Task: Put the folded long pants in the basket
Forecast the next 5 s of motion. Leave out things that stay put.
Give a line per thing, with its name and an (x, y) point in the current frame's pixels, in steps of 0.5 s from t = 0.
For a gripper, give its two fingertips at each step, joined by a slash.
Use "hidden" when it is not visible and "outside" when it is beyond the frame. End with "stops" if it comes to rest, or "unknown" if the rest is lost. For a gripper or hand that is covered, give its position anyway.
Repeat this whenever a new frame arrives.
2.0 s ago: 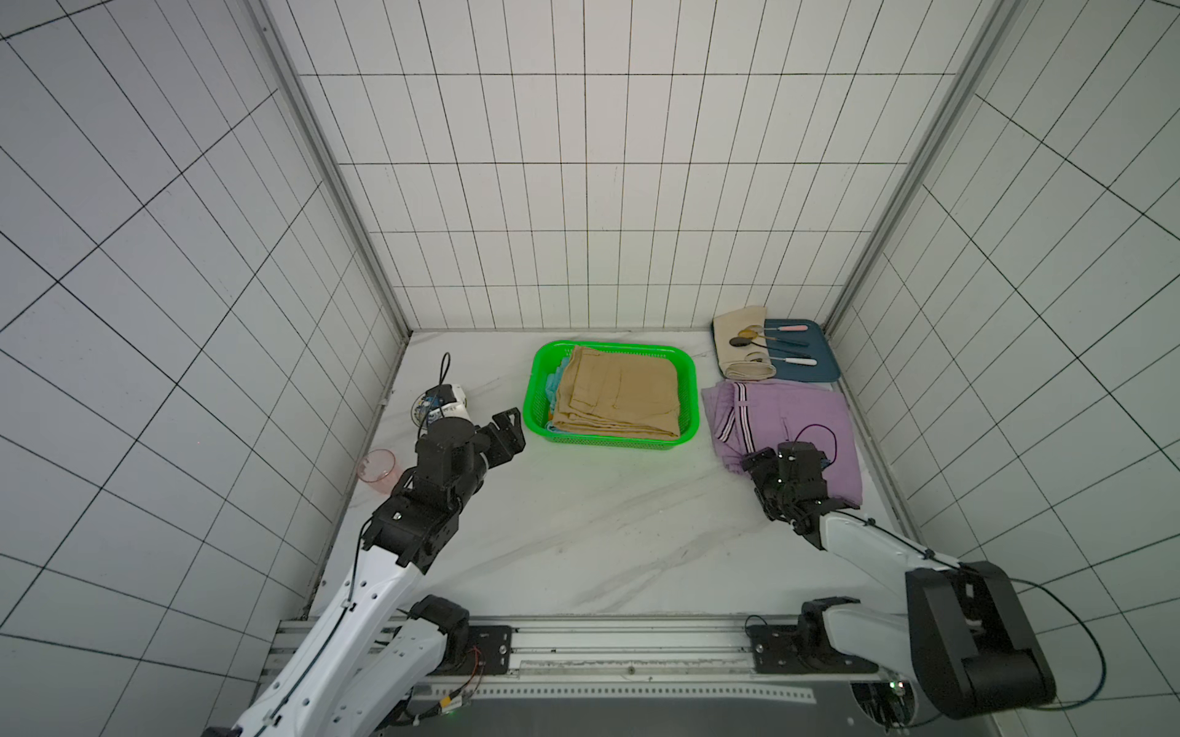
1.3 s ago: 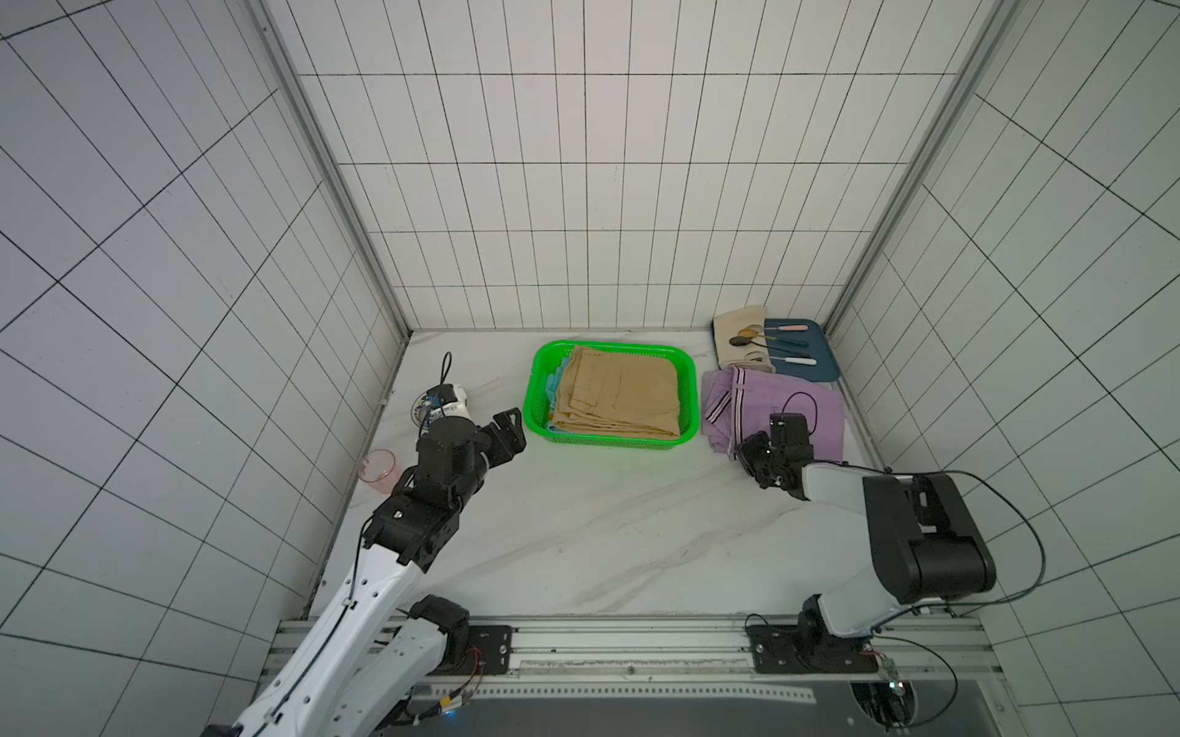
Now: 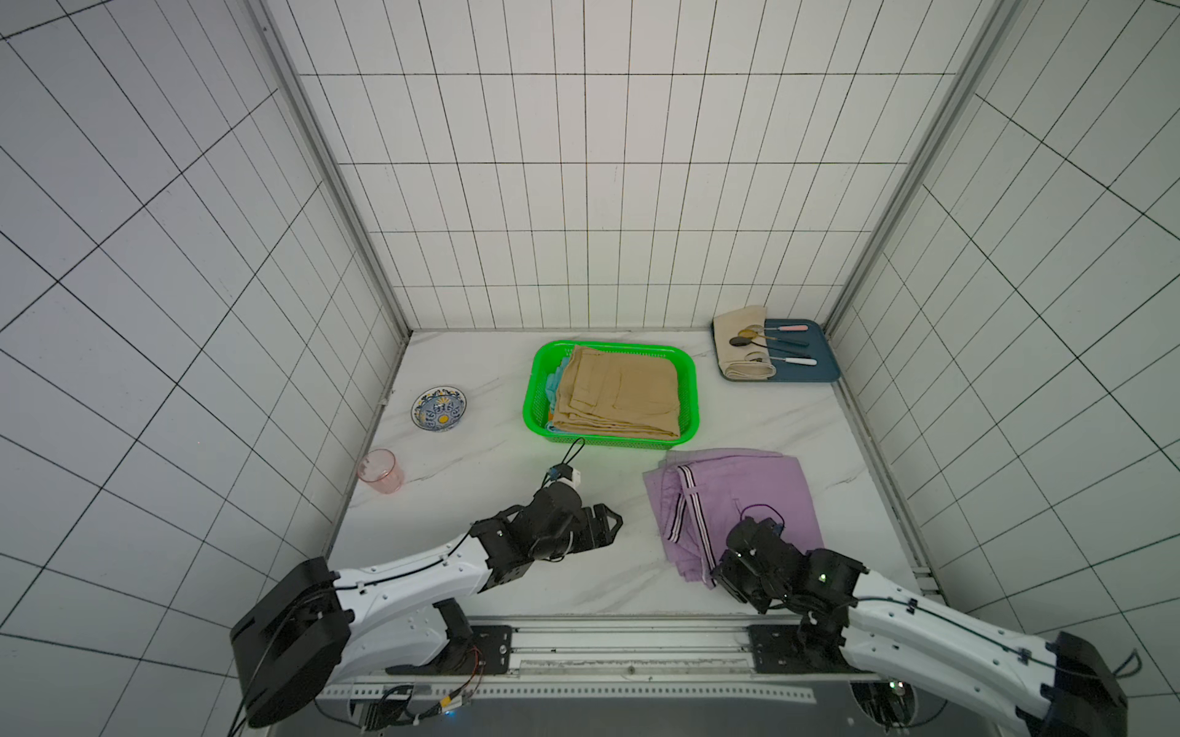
folded purple pants: (734, 516) (684, 513) (658, 512) (645, 516) (623, 527) (614, 527) (605, 527) (609, 518) (619, 449) (625, 394) (629, 383)
robot's left gripper: (588, 529)/(621, 521) (592, 534)/(624, 525) (604, 523)/(624, 517) (595, 520)/(598, 519) (573, 523)/(576, 522) (559, 527)/(562, 526) (555, 528)/(558, 527) (556, 520)/(560, 519) (563, 430)/(566, 430) (572, 377)/(575, 375) (582, 377)/(585, 375)
robot's right gripper: (713, 577)/(716, 579) (650, 571)/(653, 573) (621, 569)/(624, 571) (609, 568)/(627, 572) (681, 515)/(712, 519) (667, 526)/(695, 535) (654, 519)/(659, 521) (656, 516)/(657, 516) (679, 437)/(681, 437) (676, 384)/(677, 384) (679, 381)/(681, 382)

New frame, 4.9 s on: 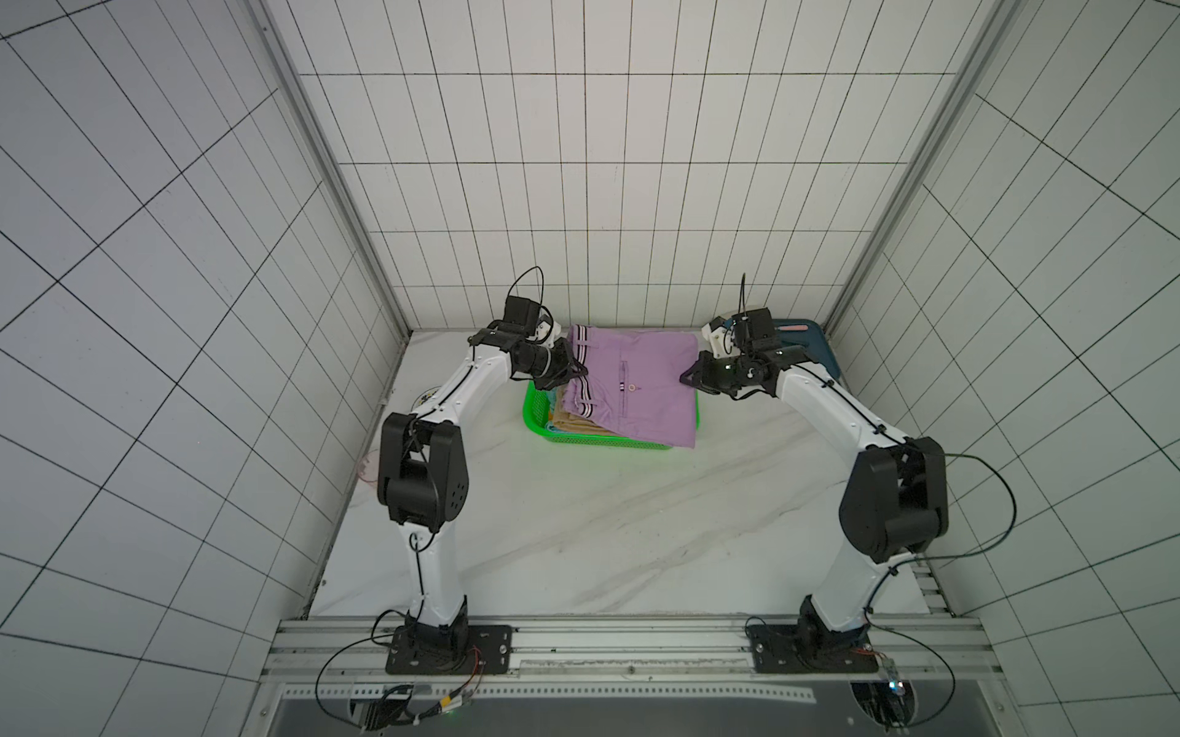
robot's left gripper: (584, 373)/(586, 371) (575, 381)/(577, 379) (561, 393)/(576, 379) (585, 373)/(596, 365) (575, 413)/(580, 408) (576, 334)/(582, 327) (586, 360)/(590, 354) (503, 354)/(533, 334) (421, 463)/(464, 441) (426, 446)/(472, 429) (429, 427)/(471, 412)
robot's right gripper: (684, 378)/(685, 379) (669, 383)/(670, 383) (670, 378)/(679, 382) (655, 379)/(665, 381) (636, 419)/(645, 423) (663, 341)/(672, 345) (660, 365)/(666, 369) (721, 358)/(750, 360) (771, 441)/(824, 449) (783, 442)/(832, 456) (788, 431)/(835, 445)

